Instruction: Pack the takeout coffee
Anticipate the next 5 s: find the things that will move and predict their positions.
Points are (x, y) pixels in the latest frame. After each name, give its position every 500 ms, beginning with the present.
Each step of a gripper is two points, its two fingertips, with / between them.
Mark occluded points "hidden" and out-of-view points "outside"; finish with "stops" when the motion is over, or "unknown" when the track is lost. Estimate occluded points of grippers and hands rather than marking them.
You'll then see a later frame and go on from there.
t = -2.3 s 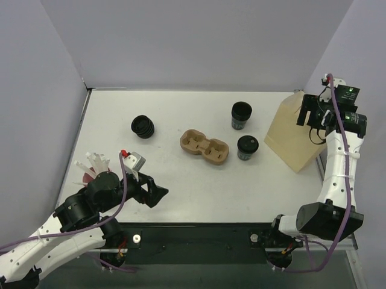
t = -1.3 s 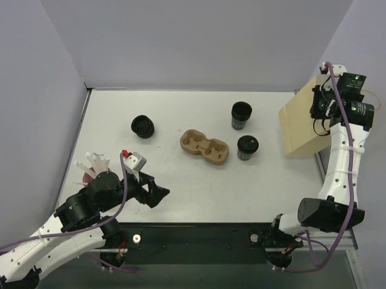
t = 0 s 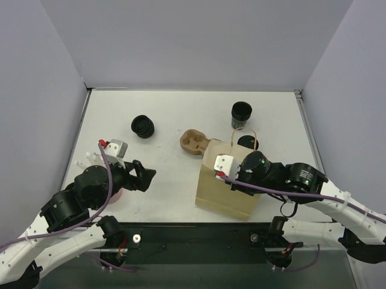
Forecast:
brown paper bag: (229, 180) (229, 173) (224, 183) (217, 198) (219, 200) (220, 201) (218, 201) (218, 198) (241, 187) (243, 195) (244, 199)
left gripper: (156, 172)/(145, 191) (163, 151)/(159, 169) (167, 142)/(165, 156) (169, 135)/(167, 145) (186, 138)/(181, 146) (202, 144)/(195, 149) (213, 155)/(207, 159) (218, 154)/(213, 158) (218, 153)/(214, 156) (223, 159)/(217, 162) (224, 160)/(218, 164)
right gripper: (231, 189)/(238, 191) (217, 190)/(234, 202) (211, 190)/(226, 199) (205, 192)/(211, 191) (206, 195)/(215, 198) (206, 197)/(218, 203) (205, 196)/(217, 202) (205, 195)/(218, 202) (214, 192)/(230, 202) (219, 197)/(237, 206) (228, 201)/(247, 210)

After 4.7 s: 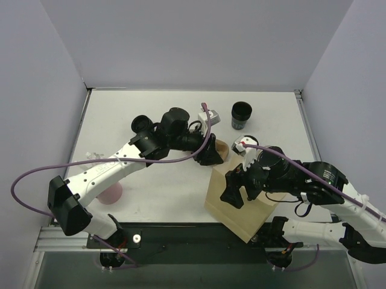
brown paper bag: (244, 197) (244, 200) (243, 202) (244, 202) (248, 203) (245, 197) (247, 196) (247, 197) (235, 188) (227, 182) (226, 169)
left gripper: (224, 161)/(218, 164) (223, 160)/(218, 163) (224, 158)/(219, 161) (233, 150)/(228, 153) (234, 157)/(228, 161) (239, 152)/(233, 156) (237, 152)/(232, 156) (234, 153)/(229, 157) (224, 149)/(219, 153) (213, 148)/(209, 151) (208, 141)/(204, 145)
right gripper: (221, 199)/(239, 208) (232, 201)/(251, 211) (242, 203)/(263, 213) (245, 203)/(265, 212) (243, 200)/(265, 210) (244, 200)/(267, 210) (246, 201)/(269, 211) (244, 198)/(267, 207) (242, 194)/(265, 205) (251, 188)/(273, 206) (244, 167)/(258, 186)

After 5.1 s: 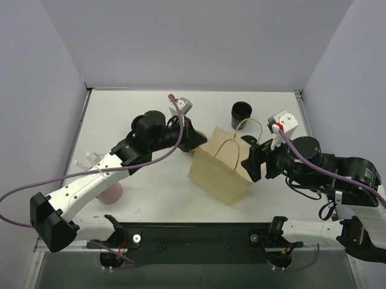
brown paper bag: (226, 166) (223, 168) (223, 168) (233, 172) (239, 174) (241, 175) stops
left gripper: (207, 140)/(203, 143) (199, 143)/(187, 152) (189, 126)/(180, 136) (199, 133)/(193, 140) (207, 139)/(204, 146) (212, 144)/(209, 153) (213, 142)/(209, 152) (213, 141)/(209, 150) (212, 140)/(208, 149) (210, 140)/(207, 149) (208, 140)/(205, 148)
right gripper: (242, 163)/(255, 182) (256, 158)/(262, 171) (243, 155)/(249, 168) (257, 162)/(261, 175) (267, 167)/(270, 179) (272, 169)/(274, 182) (273, 170)/(275, 182) stops

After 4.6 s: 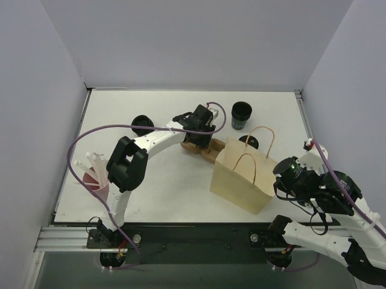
brown pulp cup carrier: (204, 146) (203, 145) (203, 145) (201, 138) (195, 140) stops
second brown pulp cup carrier: (204, 147) (203, 146) (203, 146) (201, 140) (194, 142) stops
left gripper: (210, 140)/(206, 149) (208, 140)/(205, 148) (207, 140)/(204, 148) (205, 134)/(202, 141) (201, 130)/(199, 136) (202, 129)/(199, 136) (202, 132)/(199, 141) (201, 134)/(198, 143) (200, 133)/(197, 141) stops

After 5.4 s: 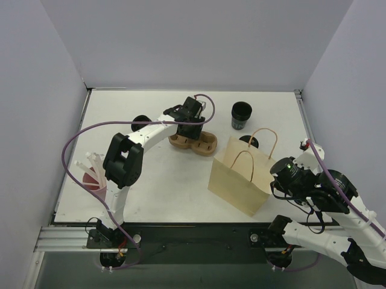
brown paper bag: (242, 175) (242, 175) (242, 175) (235, 171) (233, 170) (233, 170) (233, 170) (233, 170) (232, 171) (230, 172) (229, 172)
brown pulp cup carrier: (193, 141) (194, 139) (195, 131) (195, 121) (197, 111) (214, 115) (231, 123) (242, 131) (244, 143) (238, 148) (240, 152)
left gripper: (199, 134)/(197, 140) (199, 132)/(197, 137) (199, 126)/(198, 131) (200, 116)/(198, 121) (201, 109)/(198, 113) (218, 113)/(214, 118) (234, 121)/(231, 125) (245, 127)/(241, 132) (247, 139)/(244, 143) (241, 144)/(238, 148) (236, 147)/(233, 150)
right gripper: (271, 170)/(274, 182) (271, 170)/(274, 182) (270, 169)/(273, 182) (259, 164)/(262, 177) (262, 167)/(267, 179) (264, 169)/(271, 182) (249, 169)/(262, 185) (250, 176)/(270, 196) (257, 179)/(280, 201) (258, 174)/(276, 195) (262, 172)/(277, 192)

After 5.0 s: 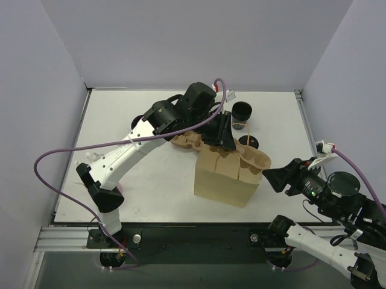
brown pulp cup carrier: (240, 152) (238, 152) (237, 152) (236, 153) (236, 153) (235, 154) (230, 154) (228, 154) stops
left gripper: (236, 148)/(233, 151) (232, 148)/(229, 151) (228, 150)/(225, 154) (227, 152)/(224, 155) (227, 152)/(224, 155) (228, 152)/(225, 155) (225, 155)/(222, 158) (224, 156)/(221, 159) (222, 156)/(219, 159) (221, 155)/(218, 158) (215, 146)/(209, 150)
right gripper: (262, 172)/(277, 192) (260, 165)/(270, 179) (259, 163)/(268, 174) (259, 159)/(267, 170) (260, 150)/(268, 161) (236, 143)/(245, 154) (226, 143)/(237, 153) (221, 144)/(231, 153) stops

